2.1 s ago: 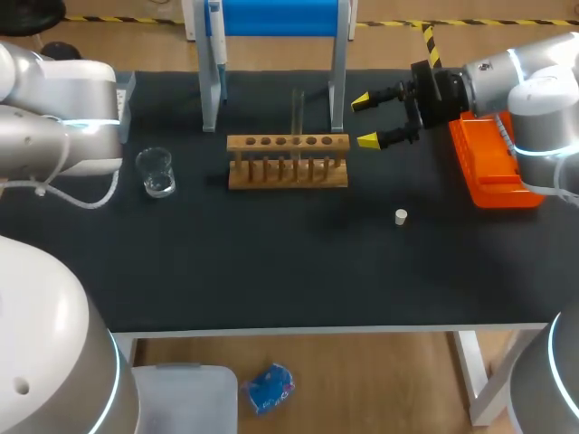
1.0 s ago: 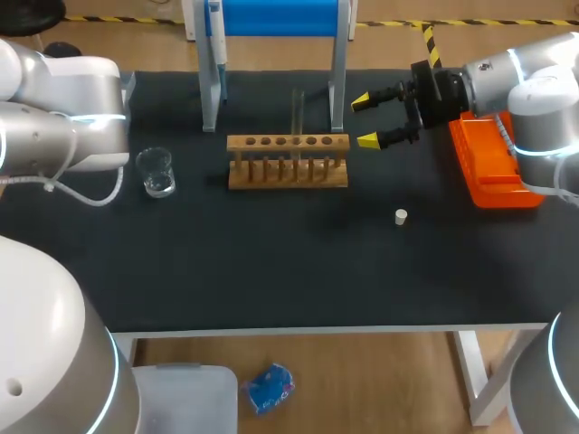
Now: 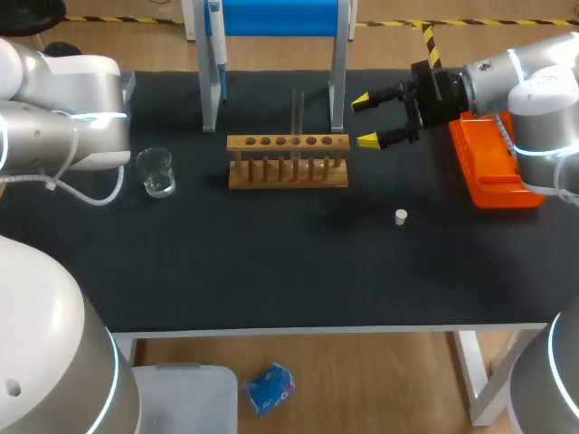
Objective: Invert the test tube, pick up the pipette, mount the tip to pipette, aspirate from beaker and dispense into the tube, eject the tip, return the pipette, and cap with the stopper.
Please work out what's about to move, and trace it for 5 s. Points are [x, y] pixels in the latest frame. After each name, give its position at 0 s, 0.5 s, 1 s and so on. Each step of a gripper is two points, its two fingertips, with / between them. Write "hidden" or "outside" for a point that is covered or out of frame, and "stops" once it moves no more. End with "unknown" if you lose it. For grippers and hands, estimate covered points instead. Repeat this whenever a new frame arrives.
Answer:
blue pipette tip: hidden hidden hidden hidden hidden hidden [85, 65] [125, 76] [193, 95] [231, 111] [262, 126]
robot's left gripper: [89, 95]/[92, 95] [89, 93]/[92, 94] [87, 88]/[90, 88] [84, 76]/[87, 77] [85, 59]/[88, 60] [106, 44]/[109, 45] [87, 44]/[89, 46] [122, 48]/[123, 50] [203, 74]/[203, 77] [214, 86]/[214, 88] [258, 106]/[259, 108]

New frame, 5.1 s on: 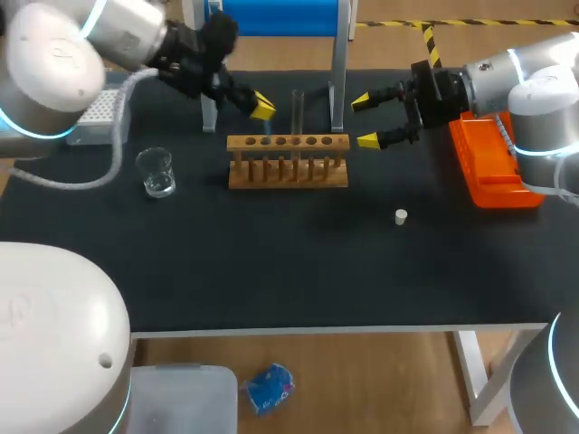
blue pipette tip: [268, 129] [307, 151] [313, 164] [311, 159] stops
robot's left gripper: [273, 110]/[274, 113] [318, 137]/[318, 139] [319, 146]/[320, 148] [317, 141]/[317, 144] stops
robot's right gripper: [355, 141]/[349, 111] [355, 141]/[349, 111] [355, 141]/[349, 111] [355, 141]/[349, 111] [355, 140]/[350, 109] [373, 141]/[364, 106] [341, 181]/[334, 143] [322, 178]/[315, 144] [309, 163]/[304, 145] [305, 165]/[301, 150] [302, 158]/[301, 156]

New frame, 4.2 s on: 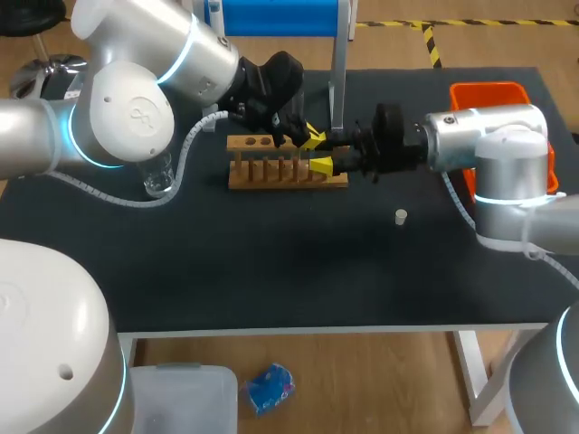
blue pipette tip: [311, 158] [312, 158] [312, 157] [315, 156] [348, 156] [369, 156] stops
robot's left gripper: [318, 140]/[319, 142] [318, 140]/[319, 142] [318, 140]/[319, 143] [316, 132]/[322, 150] [313, 125]/[324, 158] [313, 125]/[324, 158] [313, 125]/[324, 158] [279, 99]/[296, 129] [194, 58]/[215, 84] [188, 54]/[211, 80] [185, 50]/[221, 65]
robot's right gripper: [306, 163]/[302, 148] [304, 164]/[300, 150] [301, 158]/[301, 156] [304, 159]/[303, 156] [337, 158]/[336, 156] [358, 160]/[358, 158] stops

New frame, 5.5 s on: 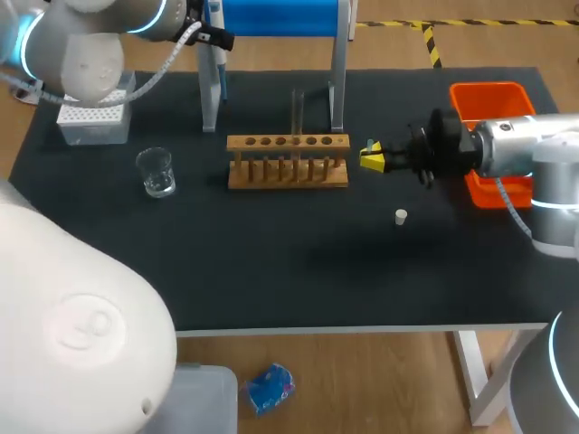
white and blue pipette: [218, 43] [218, 43] [218, 43] [218, 43] [218, 43] [218, 43] [218, 43] [218, 43] [218, 34] [217, 24] [217, 14]
robot's left gripper: [187, 33]/[227, 42] [198, 32]/[240, 33] [200, 28]/[242, 30] [200, 22]/[243, 23] [199, 21]/[241, 19] [211, 21]/[233, 21] [203, 20]/[242, 19] [204, 19]/[242, 18] [219, 22]/[230, 21] [215, 12]/[227, 12] outside

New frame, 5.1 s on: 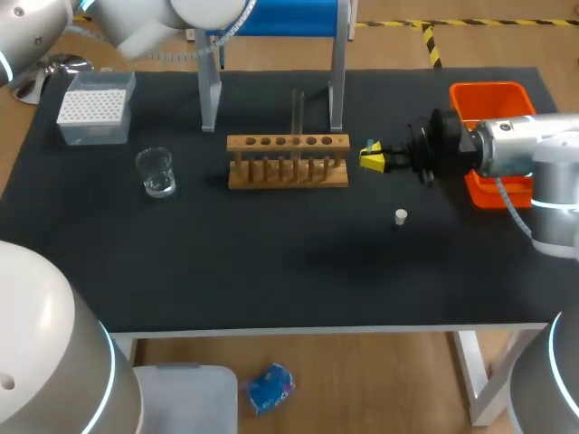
white and blue pipette: [219, 15] [208, 9] [190, 14] [208, 31] [232, 51] [245, 63] [272, 65] [305, 65] stops
robot's left gripper: outside outside outside outside [237, 24]/[240, 31] [247, 38]/[250, 46] [281, 36]/[282, 45] [319, 45]/[319, 56] [325, 51]/[323, 61] [320, 43]/[321, 53] [317, 45]/[318, 56]

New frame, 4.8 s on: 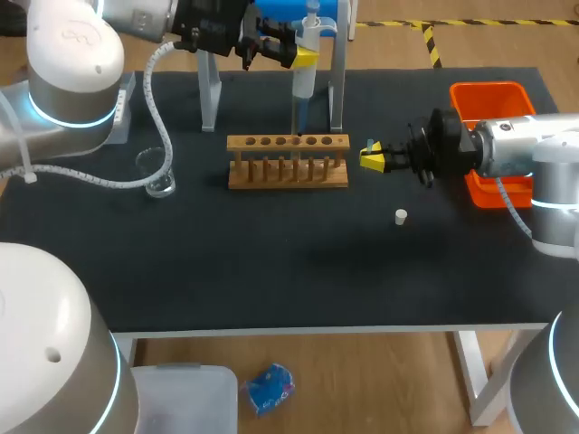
blue pipette tip: [369, 156] [354, 156] [332, 155] [313, 151] [304, 148] stops
robot's right gripper: [358, 160]/[357, 158] [352, 163]/[352, 161] [320, 156]/[319, 153] [304, 152]/[304, 149] [296, 151]/[296, 148] [290, 146]/[290, 144] [293, 151]/[293, 148] [293, 151]/[292, 149] [293, 151]/[293, 149] [294, 150]/[294, 148] [292, 147]/[292, 144]

